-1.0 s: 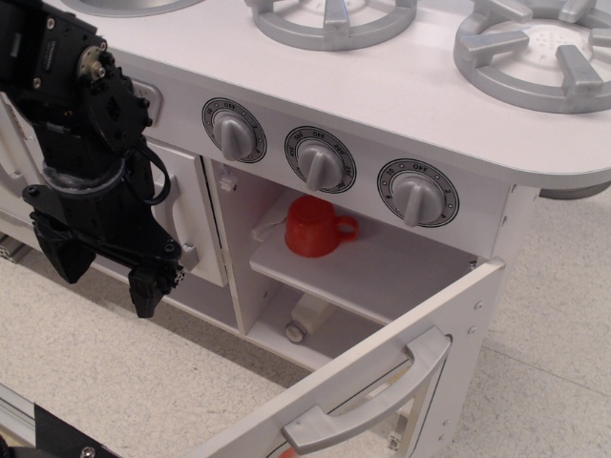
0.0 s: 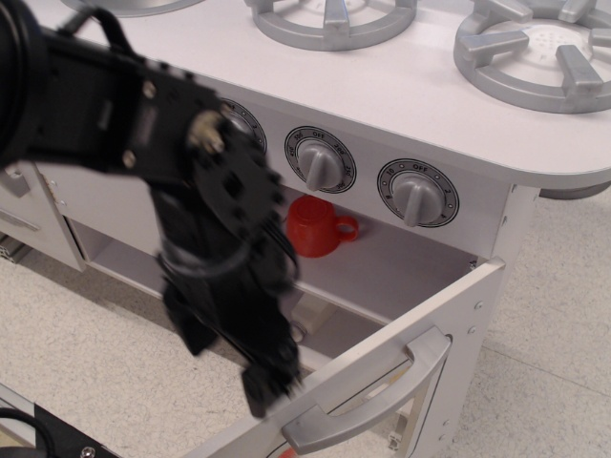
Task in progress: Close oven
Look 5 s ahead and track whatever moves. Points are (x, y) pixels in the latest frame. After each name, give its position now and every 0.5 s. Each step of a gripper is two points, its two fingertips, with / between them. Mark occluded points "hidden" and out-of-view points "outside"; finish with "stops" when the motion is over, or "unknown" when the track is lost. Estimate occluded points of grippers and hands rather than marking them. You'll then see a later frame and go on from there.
white oven door with window and gray handle: (351, 429) (351, 429) (349, 428) (338, 406) (327, 383) (323, 367) (323, 354) (326, 339) (335, 310) (340, 302) (340, 302)
black robot gripper: (196, 354)/(259, 417) (212, 437)/(272, 451) (182, 401)/(244, 456) (175, 377)/(242, 431) (167, 354)/(239, 405) (173, 342)/(246, 386) (188, 339)/(259, 373) (202, 327)/(271, 353) (212, 282)/(279, 302) (206, 270)/(275, 283) (182, 262)/(255, 274)

